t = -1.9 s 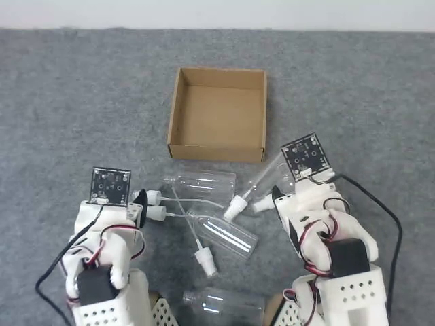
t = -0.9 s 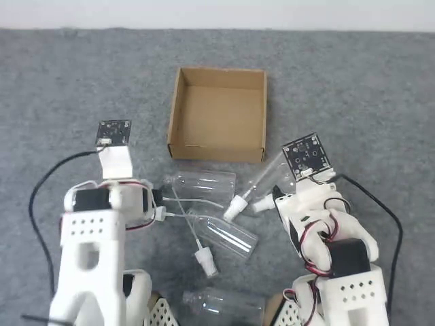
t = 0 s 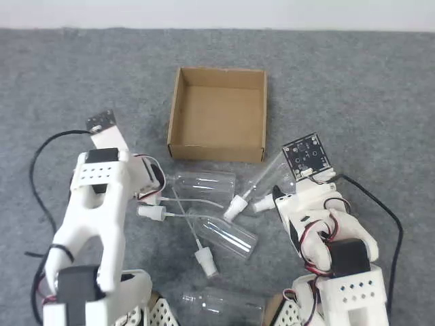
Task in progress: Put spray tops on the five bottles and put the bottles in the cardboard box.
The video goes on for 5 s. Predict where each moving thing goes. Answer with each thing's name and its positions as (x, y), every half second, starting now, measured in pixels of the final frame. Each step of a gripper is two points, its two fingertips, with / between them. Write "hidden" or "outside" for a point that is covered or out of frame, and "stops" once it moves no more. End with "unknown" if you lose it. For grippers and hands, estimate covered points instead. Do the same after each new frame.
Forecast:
white spray top with tube: (163, 199) (163, 199) (162, 200) (155, 204) (149, 210) (151, 210) (156, 211) (169, 213) stops
clear plastic bottle: (295, 185) (295, 185) (295, 185) (295, 185) (295, 185) (295, 185) (294, 185) (292, 185) (291, 184) (285, 182) (279, 180)
left gripper: (150, 187)/(132, 194) (148, 186)/(132, 195) (146, 186)/(133, 196) (145, 187)/(135, 193) (145, 188)/(136, 192) (144, 186)/(135, 191) (141, 183)/(133, 188) (132, 173)/(126, 177) (120, 157)/(114, 160) (103, 141)/(97, 144) (96, 133)/(91, 136)
right gripper: (275, 185)/(284, 182) (275, 186)/(284, 183) (275, 187)/(284, 183) (275, 187)/(284, 183) (275, 187)/(284, 183) (275, 187)/(284, 183) (273, 188)/(288, 182) (266, 191)/(302, 174) (265, 189)/(302, 173) (262, 184)/(299, 172) (258, 181)/(294, 171)

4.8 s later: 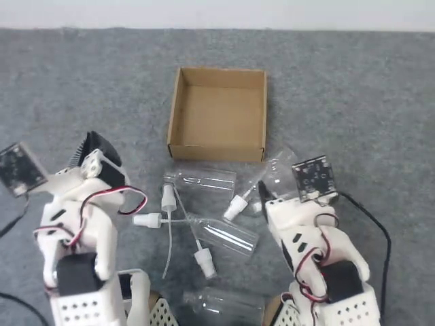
white spray top with tube: (169, 213) (169, 213) (169, 213) (169, 213) (169, 213) (169, 213) (169, 213) (168, 214) (167, 217) (164, 216) (158, 214)
clear plastic bottle: (281, 180) (276, 180) (271, 180) (265, 181) stops
left gripper: (93, 131)/(88, 134) (101, 135)/(96, 139) (109, 140)/(104, 143) (117, 144)/(111, 147) (135, 160)/(124, 163) (153, 175)/(137, 179) (162, 184)/(144, 187) (170, 191)/(151, 194) (178, 200)/(159, 202) (172, 200)/(157, 202) (165, 198)/(151, 200)
right gripper: (260, 181)/(296, 170) (256, 181)/(290, 171) (251, 182)/(285, 171) (247, 182)/(279, 172) stops

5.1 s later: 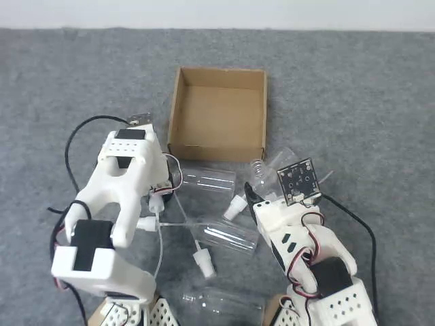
white spray top with tube: (157, 213) (155, 208) (152, 196) (148, 166) (139, 157) (138, 150) (137, 143) (138, 136) (140, 129) (142, 123) (147, 126)
clear plastic bottle: (265, 181) (265, 181) (265, 181) (265, 181) (265, 181) (265, 181) (265, 181) (258, 183) (248, 186) (240, 188) (239, 189)
left gripper: (164, 198)/(150, 200) (159, 187)/(146, 190) (153, 168)/(141, 172) (145, 139)/(135, 145) (133, 129)/(123, 138) (131, 124)/(122, 133) (129, 119)/(121, 128) (128, 112)/(121, 122) (128, 105)/(121, 115) (128, 100)/(122, 111) (134, 102)/(127, 113)
right gripper: (247, 182)/(279, 172) (247, 182)/(279, 172) (247, 182)/(279, 172) (247, 182)/(279, 172) (247, 182)/(279, 172) (247, 182)/(279, 172) (247, 182)/(279, 172) (238, 185)/(268, 172) (226, 188)/(256, 172) (217, 190)/(245, 173) (216, 191)/(244, 173)

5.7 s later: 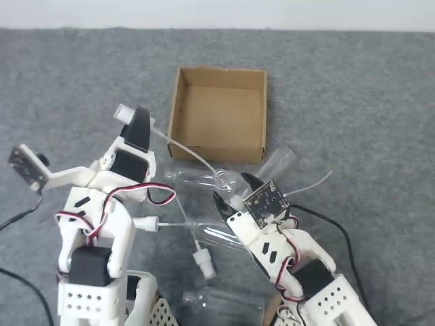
white spray top with tube: (154, 130) (177, 146) (195, 158) (220, 174) (222, 182) (224, 184) (225, 183) (225, 183) (225, 183) (228, 185) (233, 186)
clear plastic bottle: (203, 181) (203, 181) (203, 181) (203, 181) (199, 174) (198, 170) stops
white spray top with tube: (244, 195) (244, 195) (244, 195) (244, 195) (240, 193) (237, 191) (236, 191) (236, 191) (236, 191) (235, 189) (233, 187)
left gripper: (141, 106)/(134, 117) (169, 122)/(160, 131) (189, 133)/(179, 141) (220, 156)/(207, 161) (227, 166)/(209, 171) (243, 177)/(211, 177) (228, 159)/(187, 166) (195, 137)/(155, 154) (198, 145)/(158, 162) (207, 154)/(168, 168) (208, 155)/(167, 168)

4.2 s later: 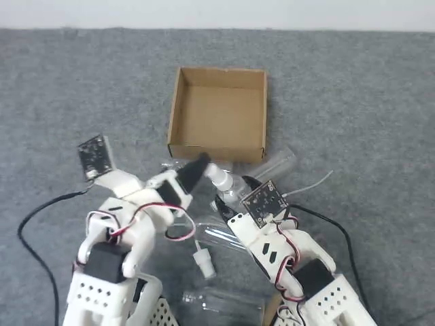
white spray top with tube: (225, 183) (230, 185) (236, 186) (244, 183) (247, 181) (253, 172) (259, 163) (245, 131) (228, 108) (211, 85) (197, 65)
clear plastic bottle: (237, 192) (240, 191) (244, 190) (251, 188) (254, 186) (259, 177) (264, 168) (250, 137) (234, 115) (217, 93) (202, 74)
left gripper: (207, 153)/(168, 168) (208, 155)/(168, 168) (200, 152)/(158, 167) (160, 139)/(121, 163) (147, 147)/(114, 170) (137, 160)/(117, 173) (126, 173)/(120, 176) stops
right gripper: (216, 195)/(243, 176) (218, 193)/(245, 175) (222, 191)/(248, 173) (230, 188)/(258, 172) (233, 186)/(263, 172) (235, 174)/(267, 158) (237, 162)/(271, 143) (223, 132)/(259, 114) (207, 109)/(241, 93) (194, 89)/(225, 75) (182, 72)/(211, 59)

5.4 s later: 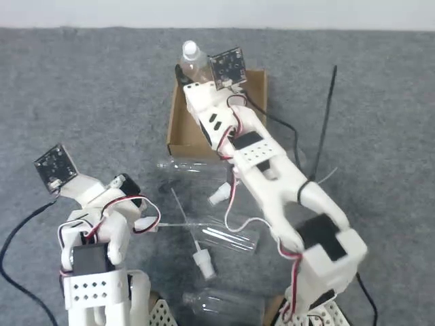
white spray top with tube: (194, 63) (188, 69) (187, 69) (188, 67) (191, 65) stops
clear plastic bottle: (198, 71) (192, 77) (191, 78) (190, 78) (193, 79) stops
right gripper: (177, 65)/(209, 56) (174, 73)/(202, 65) (173, 73)/(201, 66) (174, 72)/(203, 68) (178, 80)/(207, 75) (182, 89)/(212, 81) (187, 97)/(216, 88) (194, 101)/(222, 91) (204, 105)/(232, 95) (216, 122)/(244, 106) (228, 147)/(251, 129)

